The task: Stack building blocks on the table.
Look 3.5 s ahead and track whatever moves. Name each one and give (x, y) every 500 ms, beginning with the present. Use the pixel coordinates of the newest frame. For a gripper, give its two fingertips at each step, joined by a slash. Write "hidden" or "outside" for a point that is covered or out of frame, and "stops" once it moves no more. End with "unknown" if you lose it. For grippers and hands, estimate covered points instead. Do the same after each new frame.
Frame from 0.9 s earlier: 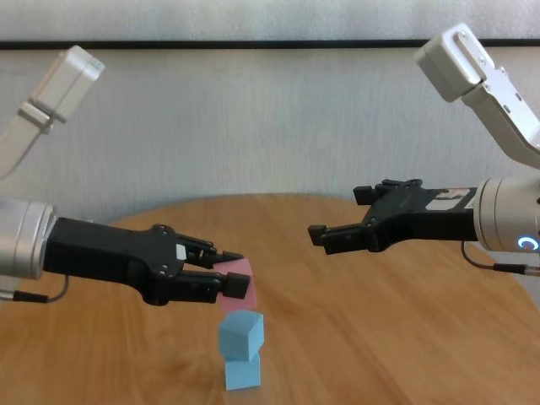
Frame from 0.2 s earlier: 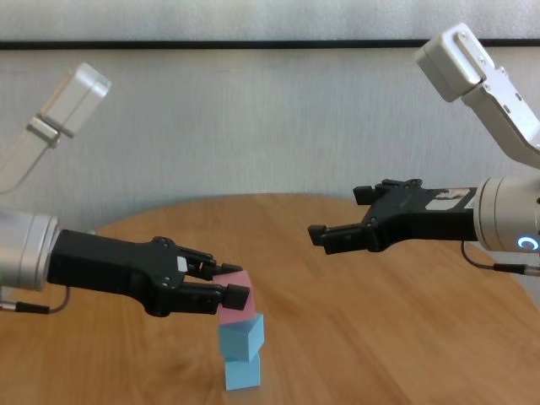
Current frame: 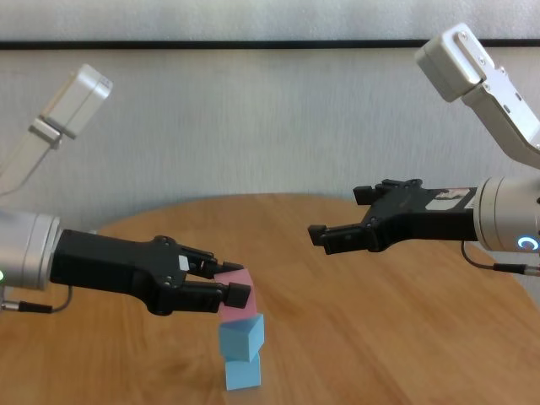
robot's left gripper: (251, 269)/(256, 285) (250, 270)/(256, 286) (250, 271)/(255, 287) (250, 270)/(257, 289) (248, 257)/(261, 289) (223, 199)/(246, 229) (168, 149)/(205, 173) (155, 141)/(195, 165)

